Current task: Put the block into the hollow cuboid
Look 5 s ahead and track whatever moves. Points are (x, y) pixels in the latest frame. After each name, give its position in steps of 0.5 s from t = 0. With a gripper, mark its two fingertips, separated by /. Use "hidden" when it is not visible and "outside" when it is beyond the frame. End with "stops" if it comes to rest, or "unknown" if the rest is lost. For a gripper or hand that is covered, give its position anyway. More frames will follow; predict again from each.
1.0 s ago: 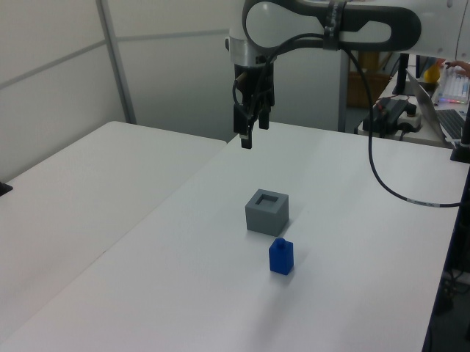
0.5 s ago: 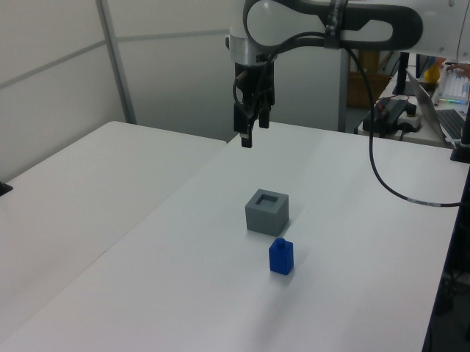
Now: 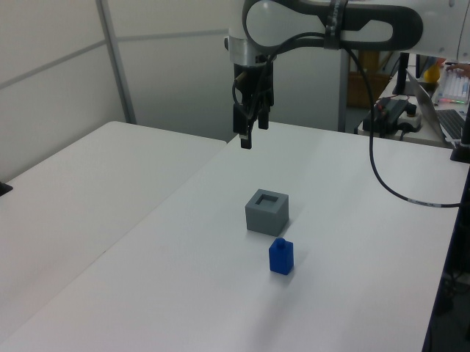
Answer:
gripper: (263, 130)/(247, 148) (258, 134)/(243, 153) (241, 150)/(229, 171) (254, 139)/(240, 158) (266, 133)/(250, 152) (255, 142)/(241, 162) (260, 139)/(245, 158) (269, 131)/(252, 149) stops

